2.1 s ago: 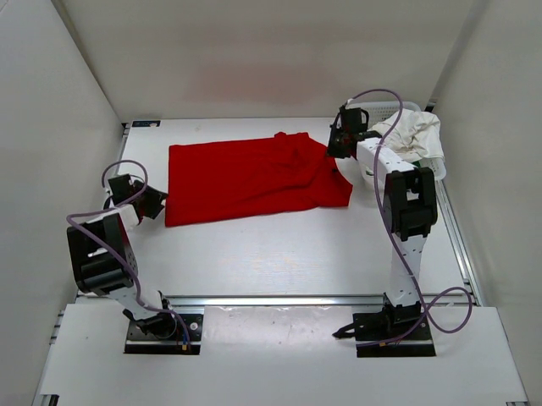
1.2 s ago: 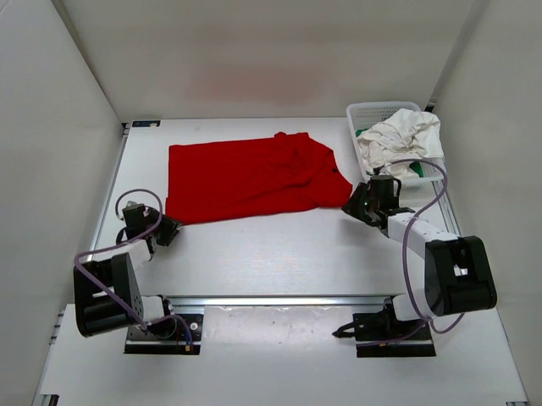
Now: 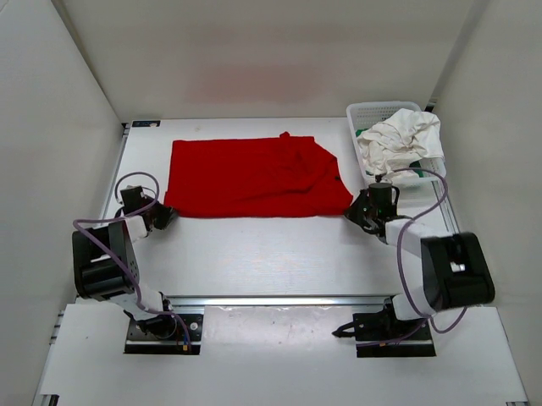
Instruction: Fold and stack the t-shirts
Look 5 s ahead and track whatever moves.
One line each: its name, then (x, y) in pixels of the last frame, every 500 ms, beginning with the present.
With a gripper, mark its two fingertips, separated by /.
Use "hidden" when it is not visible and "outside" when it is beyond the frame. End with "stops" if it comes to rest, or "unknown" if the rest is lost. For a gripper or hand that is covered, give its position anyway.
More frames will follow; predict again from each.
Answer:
red t-shirt: (256, 178) (263, 194) (265, 200) (265, 200) (265, 200) (273, 178) (267, 177) (260, 156) (263, 149) (266, 174) (266, 195)
robot's left gripper: (176, 212)/(176, 212) (176, 233)/(177, 231) (170, 239)/(178, 225) (177, 230)/(177, 230) (177, 227)/(177, 227) (172, 140)/(172, 140) (154, 94)/(154, 94) (179, 128)/(179, 128) (158, 101)/(158, 101) (182, 193)/(182, 193) (170, 221)/(170, 221)
robot's right gripper: (346, 212)/(346, 212) (358, 246)/(360, 248) (350, 243)/(358, 247) (351, 239)/(359, 244) (352, 239)/(352, 239) (375, 171)/(375, 171) (384, 98)/(384, 98) (336, 85)/(336, 85) (371, 63)/(371, 63) (340, 223)/(340, 223) (347, 248)/(347, 248)

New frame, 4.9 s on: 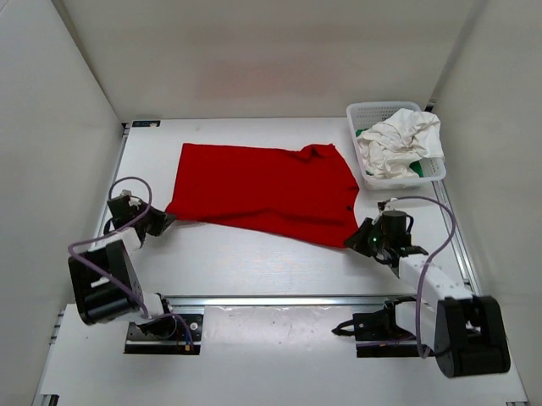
red t-shirt: (267, 191) (263, 208) stops
robot's left gripper: (175, 217)/(175, 217) (164, 238)/(165, 237) (160, 221)/(173, 210) (231, 221)/(244, 219) (279, 210)/(292, 211) (282, 227)/(294, 228) (286, 233)/(293, 234) (286, 235)/(290, 234) (275, 228)/(285, 227) (289, 217)/(298, 216) (294, 221)/(297, 221)
robot's right gripper: (345, 242)/(345, 242) (344, 260)/(344, 260) (344, 252)/(350, 255) (332, 221)/(337, 222) (327, 213)/(331, 214) (325, 213)/(329, 214) (324, 215)/(328, 215) (329, 203)/(329, 203) (333, 211)/(333, 211) (327, 196)/(334, 197) (325, 201)/(332, 203)

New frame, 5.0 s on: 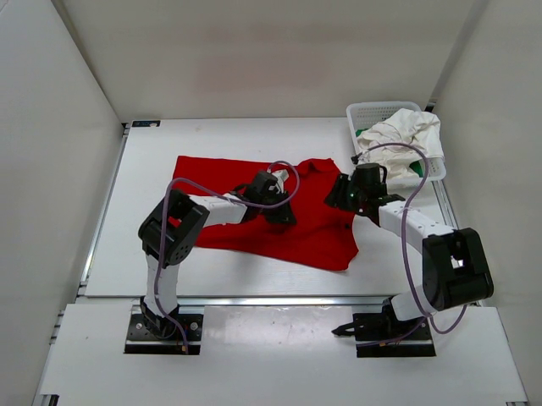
robot's left gripper: (293, 222)/(297, 221) (286, 211)/(293, 210) (268, 194)/(275, 191) (226, 169)/(232, 164) (204, 158)/(210, 152) (192, 163)/(201, 155) (173, 159)/(183, 150) (176, 152)/(186, 146) (174, 156)/(184, 151) (179, 158)/(179, 158) (175, 165)/(175, 165)
robot's right gripper: (325, 201)/(332, 202) (324, 206)/(331, 208) (332, 167)/(333, 167) (334, 163)/(337, 164) (332, 168)/(335, 169) (332, 168)/(332, 168) (334, 151)/(334, 151) (332, 159)/(332, 159) (331, 157)/(331, 157) (331, 152)/(331, 152) (331, 173)/(331, 173)

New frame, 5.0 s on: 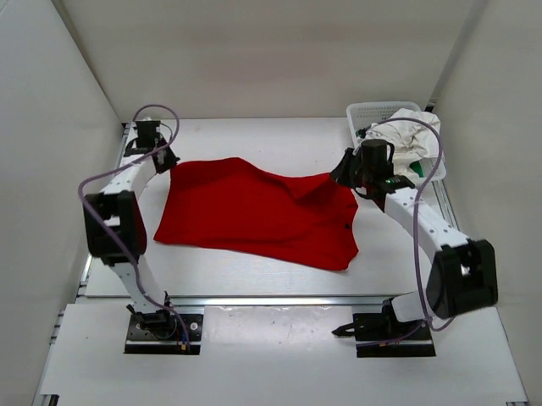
red t-shirt: (258, 213) (258, 225) (259, 227) stops
robot's left gripper: (173, 163)/(173, 163) (166, 177)/(166, 177) (164, 179)/(164, 179) (170, 188)/(170, 187) (178, 181)/(192, 173) (233, 228)/(241, 227) (240, 225)/(248, 225) (240, 225)/(248, 225) (238, 220)/(246, 219) (249, 221)/(256, 219) (230, 227)/(236, 223)
robot's right gripper: (331, 174)/(331, 174) (338, 208)/(338, 208) (342, 234)/(342, 234) (345, 245)/(345, 245) (341, 243)/(342, 243) (299, 254)/(301, 254) (299, 243)/(306, 241) (300, 243)/(300, 243) (287, 256)/(294, 256) (335, 222)/(336, 223) (345, 219)/(345, 219)

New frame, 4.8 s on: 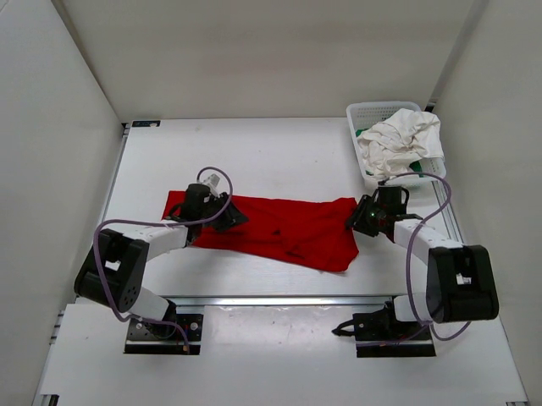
red t-shirt: (261, 228) (261, 229) (256, 229) (253, 228) (251, 225) (235, 202) (223, 182) (225, 182) (225, 182) (247, 193) (270, 202)
robot's left gripper: (242, 222)/(248, 219) (216, 228)/(222, 222) (232, 217)/(240, 213) (236, 225)/(244, 222) (234, 224)/(241, 220) (237, 214)/(246, 212) (235, 218)/(241, 217) (229, 182)/(233, 181) (233, 178)/(237, 177) (227, 177)/(232, 176) (226, 253)/(243, 251)
robot's right gripper: (346, 222)/(352, 225) (351, 216)/(351, 216) (317, 218)/(317, 218) (293, 250)/(293, 250) (313, 225)/(314, 225) (277, 165)/(278, 166) (275, 169)/(278, 169) (216, 218)/(223, 217) (201, 220)/(209, 220) (240, 227)/(240, 227) (308, 232)/(315, 234)

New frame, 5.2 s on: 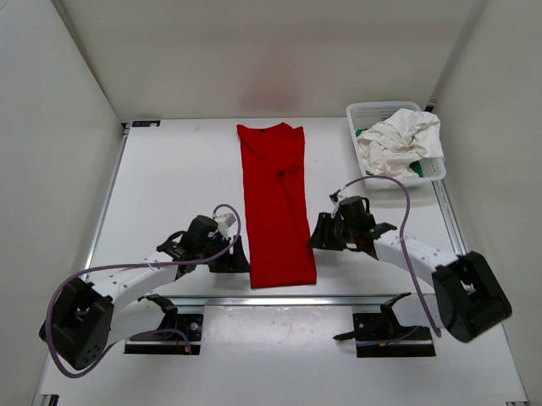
red t-shirt: (276, 205) (276, 205) (276, 206) (276, 198) (277, 186) (278, 184) stops
robot's left gripper: (235, 269)/(252, 269) (247, 284)/(257, 284) (255, 284)/(256, 284) (239, 283)/(239, 283) (246, 198)/(246, 198) (242, 183)/(246, 180) (265, 215)/(269, 214) (260, 245)/(263, 243) (244, 231)/(252, 227) (239, 234)/(252, 227) (248, 228)/(256, 224)
robot's right gripper: (308, 245)/(315, 246) (313, 278)/(317, 279) (314, 282)/(314, 282) (309, 290)/(309, 290) (312, 191)/(312, 191) (308, 180)/(308, 180) (297, 183)/(297, 183) (273, 183)/(273, 183) (284, 183)/(284, 183) (301, 220)/(301, 220) (305, 223)/(309, 224)

